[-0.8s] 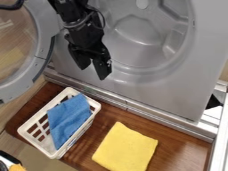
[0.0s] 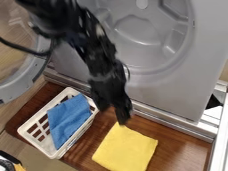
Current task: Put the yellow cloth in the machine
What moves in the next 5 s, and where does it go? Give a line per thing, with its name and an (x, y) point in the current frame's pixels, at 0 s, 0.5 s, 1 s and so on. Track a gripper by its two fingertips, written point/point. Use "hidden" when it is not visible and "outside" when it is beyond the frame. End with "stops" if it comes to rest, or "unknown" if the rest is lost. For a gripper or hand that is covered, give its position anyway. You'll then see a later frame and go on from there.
yellow cloth: (126, 149) (126, 150) (126, 150) (128, 138) (131, 116) (136, 91) (140, 66) (139, 53) (138, 53) stops
black robot gripper: (102, 111)/(122, 124) (108, 126)/(122, 136) (114, 142)/(121, 148) (118, 134)/(123, 138) (121, 110)/(125, 113) (125, 83)/(128, 85) (129, 59)/(133, 61) (128, 47)/(132, 49) (126, 48)/(135, 51) (122, 49)/(137, 54) (110, 46)/(129, 51)

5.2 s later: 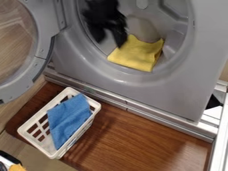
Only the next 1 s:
black robot gripper: (99, 42)/(120, 47) (88, 54)/(108, 63) (87, 60)/(107, 70)

